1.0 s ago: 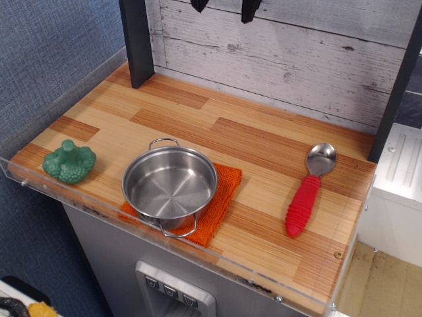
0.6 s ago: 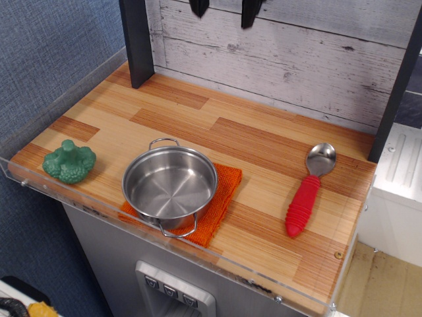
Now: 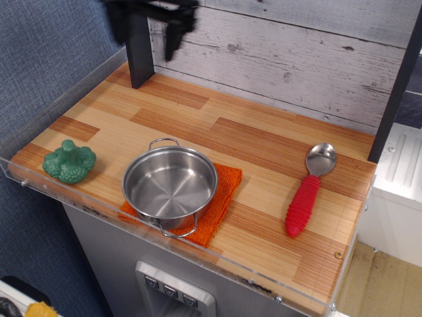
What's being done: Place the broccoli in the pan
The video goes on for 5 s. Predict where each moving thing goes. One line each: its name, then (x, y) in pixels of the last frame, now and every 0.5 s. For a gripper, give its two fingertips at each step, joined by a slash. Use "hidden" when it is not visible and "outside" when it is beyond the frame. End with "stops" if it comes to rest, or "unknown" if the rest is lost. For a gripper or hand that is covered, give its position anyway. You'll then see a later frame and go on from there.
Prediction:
green toy broccoli: (69, 162) (69, 162) (69, 162) (66, 164) (65, 164) (57, 155) (43, 124) (115, 122) (159, 156) (163, 174) (162, 187)
black robot gripper: (121, 44)/(168, 61) (57, 92)/(109, 105) (24, 135)/(76, 141) (25, 151)/(78, 156) (31, 158)/(73, 162) (42, 154)/(63, 156) (28, 122)/(51, 124) (97, 118)/(120, 123) (141, 153)/(164, 157) (146, 172)/(167, 176) (142, 181)/(169, 185)

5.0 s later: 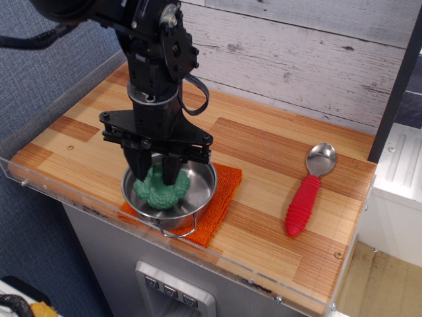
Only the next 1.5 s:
black robot gripper: (142, 181)/(169, 185) (129, 147)/(179, 156) (172, 98)/(228, 112) (202, 76)/(258, 90)

